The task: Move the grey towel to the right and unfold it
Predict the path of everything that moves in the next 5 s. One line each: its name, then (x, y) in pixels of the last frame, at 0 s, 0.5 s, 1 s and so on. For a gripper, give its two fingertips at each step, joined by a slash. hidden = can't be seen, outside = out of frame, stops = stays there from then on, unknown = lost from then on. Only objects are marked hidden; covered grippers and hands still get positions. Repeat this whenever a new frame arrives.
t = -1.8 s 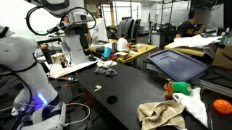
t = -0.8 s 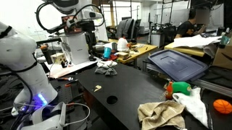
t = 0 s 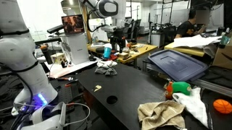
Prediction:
grey towel: (106, 71) (106, 71) (106, 71) (106, 71) (106, 71) (106, 71) (106, 71) (115, 73) (120, 71) (123, 67) (120, 62)
gripper: (121, 53)/(113, 50) (126, 59)/(119, 55) (124, 64)/(119, 60) (120, 72)/(117, 68) (118, 75)/(116, 71) (116, 74)/(116, 72) (116, 72)/(116, 72) (126, 72)/(126, 72) (128, 66)/(128, 66) (127, 54)/(127, 54) (123, 49)/(123, 49)

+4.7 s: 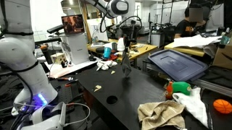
grey towel: (126, 65) (116, 59) (118, 70) (121, 81) (121, 81) (121, 81) (121, 81) (121, 81) (121, 81) (121, 80) (119, 71)
gripper: (127, 51)/(127, 51) (118, 46)/(118, 46) (115, 49)/(114, 49) (121, 58)/(120, 57) (116, 61)/(112, 59) (113, 72)/(107, 69) (115, 80)/(107, 77) (120, 80)/(112, 78) (119, 81)/(114, 80) (117, 81)/(115, 81) (113, 67)/(112, 67)

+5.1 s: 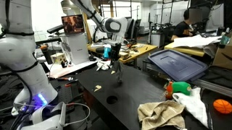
grey towel: (118, 70) (111, 66) (109, 65) (114, 71) (119, 77) (121, 79) stops
gripper: (112, 65)/(112, 65) (108, 54)/(107, 54) (101, 54)/(100, 54) (103, 57)/(103, 57) (113, 59)/(110, 59) (117, 60)/(109, 59) (122, 69)/(114, 67) (125, 76)/(115, 74) (131, 74)/(120, 75) (131, 60)/(121, 62) (125, 55)/(115, 55)

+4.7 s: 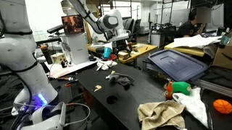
grey towel: (121, 79) (121, 79) (121, 79) (121, 79) (121, 79) (121, 79) (121, 79) (122, 79) (123, 78) (124, 76) (121, 74)
gripper: (130, 57)/(119, 59) (124, 57)/(115, 56) (122, 68)/(116, 64) (120, 77)/(118, 72) (121, 82)/(122, 76) (123, 82)/(124, 76) (125, 82)/(126, 76) (127, 83)/(128, 80) (129, 79)/(129, 79) (128, 67)/(128, 67) (119, 61)/(119, 61)

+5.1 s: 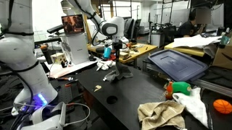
grey towel: (119, 73) (115, 72) (114, 72) stops
gripper: (118, 61)/(118, 61) (111, 61)/(111, 61) (107, 58)/(107, 56) (108, 63)/(106, 57) (111, 70)/(105, 64) (115, 70)/(106, 67) (121, 69)/(111, 69) (123, 71)/(114, 71) (119, 73)/(111, 72) (115, 74)/(111, 74) (114, 73)/(114, 73)

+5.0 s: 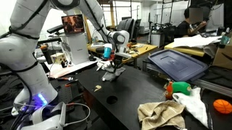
grey towel: (113, 73) (114, 73) (112, 73) (105, 75) (101, 77) (101, 77) (101, 77) (101, 78) (102, 80) (107, 81) (115, 82)
gripper: (114, 73)/(114, 73) (113, 67)/(113, 67) (100, 69)/(100, 69) (87, 68)/(87, 68) (92, 68)/(86, 65) (110, 69)/(100, 66) (114, 73)/(110, 71) (112, 73)/(112, 73) (114, 78)/(114, 78) (121, 80)/(121, 80) (130, 80)/(130, 80)

